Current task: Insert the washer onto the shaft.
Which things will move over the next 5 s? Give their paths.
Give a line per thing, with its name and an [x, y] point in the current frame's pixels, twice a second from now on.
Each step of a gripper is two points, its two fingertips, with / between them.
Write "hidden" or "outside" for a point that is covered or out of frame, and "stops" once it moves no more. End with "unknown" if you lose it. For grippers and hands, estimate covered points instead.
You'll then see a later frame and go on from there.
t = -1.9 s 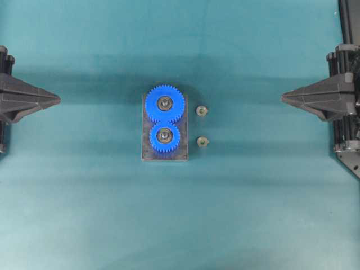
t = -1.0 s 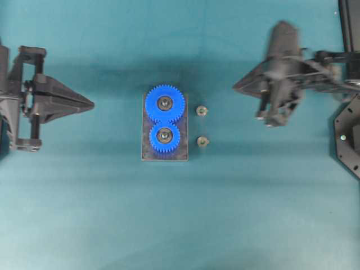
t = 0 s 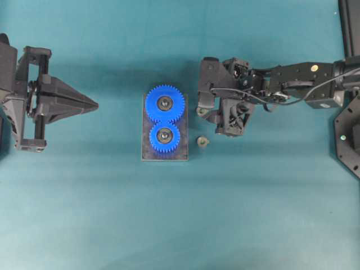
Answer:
small metal washer: [202, 111] hidden hidden hidden hidden hidden hidden hidden hidden [165, 103] [165, 103]
left gripper: [98, 105]/[98, 107] [98, 105]/[98, 107] [97, 104]/[97, 107] [96, 103]/[96, 106] [94, 103]/[94, 105] [92, 102]/[92, 104] [89, 102]/[89, 104] [85, 101]/[85, 104] stops
right gripper: [200, 107]/[204, 117] [199, 108]/[201, 117] [198, 108]/[199, 116] [195, 107]/[196, 114] [191, 105]/[193, 111] [181, 103]/[183, 110] [168, 102]/[170, 108] [163, 101]/[165, 107] [163, 101]/[165, 107] [161, 97]/[166, 107] [169, 105]/[176, 118]

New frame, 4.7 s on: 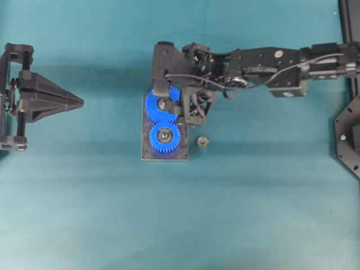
left gripper: [84, 101]/[84, 103] [86, 104]/[86, 106] [87, 106]/[87, 108] [89, 107]/[89, 110] [89, 110]/[89, 112] [88, 114]/[88, 116] stops
right gripper: [160, 94]/[167, 107] [175, 112]/[181, 125] [190, 130]/[195, 143] [199, 140]/[204, 153] [198, 139]/[201, 148] [191, 133]/[193, 139] [176, 127]/[178, 133] [166, 130]/[168, 136] [162, 133]/[164, 139] stops

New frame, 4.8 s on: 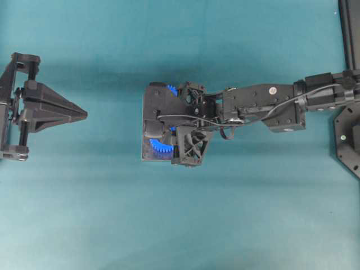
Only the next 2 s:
right gripper: [161, 133]/[163, 140] [160, 133]/[163, 140] [159, 132]/[163, 141] [161, 128]/[167, 138] [169, 118]/[177, 131]

